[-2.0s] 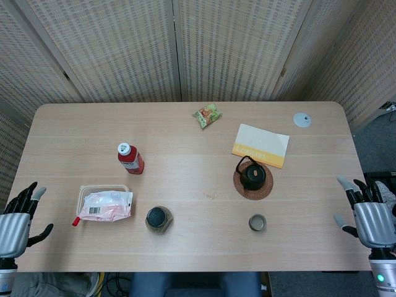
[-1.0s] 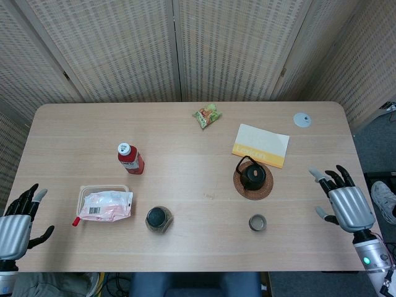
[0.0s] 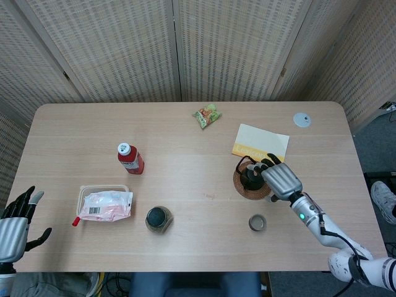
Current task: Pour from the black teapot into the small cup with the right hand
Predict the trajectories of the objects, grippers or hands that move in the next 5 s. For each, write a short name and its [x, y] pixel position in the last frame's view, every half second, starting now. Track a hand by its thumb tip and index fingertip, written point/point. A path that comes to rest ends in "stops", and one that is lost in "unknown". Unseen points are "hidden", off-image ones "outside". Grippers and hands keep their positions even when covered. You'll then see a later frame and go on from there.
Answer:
left robot hand: [50, 229]/[43, 192] [49, 230]/[42, 193] [47, 230]/[39, 194] [46, 231]/[38, 194] [47, 230]/[39, 194] [47, 230]/[39, 194] [45, 232]/[36, 196] [45, 233]/[36, 197] stops
right robot hand: [267, 198]/[249, 167] [244, 179]/[230, 159] [236, 171]/[222, 155] [238, 170]/[225, 155] [243, 172]/[230, 155] [253, 179]/[239, 160] [264, 184]/[249, 163] [288, 187]/[274, 160] [285, 194]/[272, 167] [280, 196]/[266, 170] [277, 196]/[262, 171]

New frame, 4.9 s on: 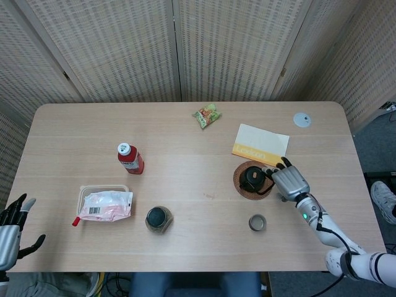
right robot hand: [278, 196]/[263, 170] [273, 197]/[260, 176] [268, 199]/[256, 180] [267, 199]/[255, 181] [264, 204]/[255, 183] [254, 204]/[257, 185] [255, 204]/[259, 186] [256, 204]/[259, 187] [257, 207]/[260, 189] [259, 210]/[261, 191] [261, 211]/[263, 192]

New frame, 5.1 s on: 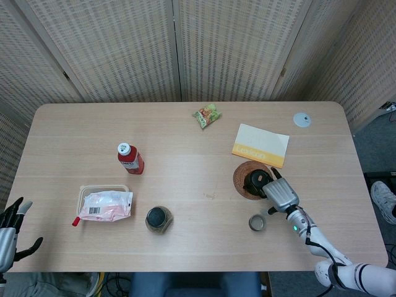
black teapot: [258, 183] [259, 183] [259, 183] [259, 185] [259, 184] [259, 184] [259, 184] [262, 184] [265, 187] [270, 196] [273, 202]
right robot hand: [262, 212]/[264, 192] [267, 205]/[262, 182] [260, 200]/[259, 180] [255, 196]/[259, 178] [248, 191]/[259, 176] [247, 182]/[258, 175] [250, 177]/[258, 175] [252, 179]/[259, 177] [254, 185]/[260, 182] [257, 196]/[263, 191] [259, 207]/[263, 199]

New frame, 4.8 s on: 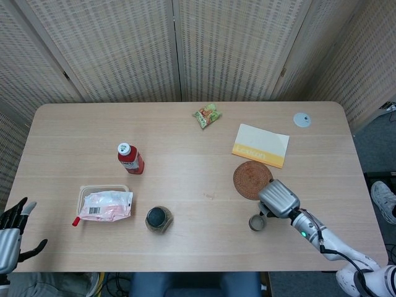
left robot hand: [46, 240]/[35, 202] [44, 242]/[33, 204] [43, 243]/[31, 205] [43, 243]/[30, 206] [42, 243]/[30, 206] [42, 244]/[29, 207] [41, 244]/[28, 207] [41, 244]/[28, 207] [42, 245]/[29, 207] [43, 244]/[31, 207] [45, 243]/[33, 206]
right robot hand: [260, 205]/[265, 198] [257, 210]/[260, 201] [255, 212]/[257, 203] [253, 214]/[255, 204] [253, 215]/[254, 206] [252, 217]/[253, 207] [253, 217]/[254, 207] [253, 217]/[254, 207] [253, 216]/[254, 207] [254, 214]/[255, 204] [257, 199]/[261, 192]

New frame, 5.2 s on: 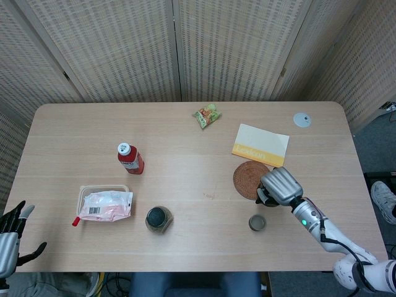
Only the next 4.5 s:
black teapot: [271, 192] [273, 181] [263, 180] [257, 178] [255, 177] stops
left robot hand: [46, 243]/[34, 206] [47, 244]/[36, 206] [47, 244]/[37, 207] [47, 244]/[37, 207] [47, 244]/[36, 207] [47, 244]/[36, 207] [46, 245]/[35, 207] [46, 245]/[35, 207] [47, 242]/[36, 205] [53, 237]/[42, 199]
right robot hand: [259, 191]/[265, 186] [262, 177]/[269, 173] [252, 177]/[259, 172] [252, 182]/[258, 169] [250, 183]/[256, 168] [251, 184]/[255, 169] [252, 187]/[252, 168] [251, 187]/[249, 159] [264, 183]/[255, 147] [290, 190]/[282, 149]

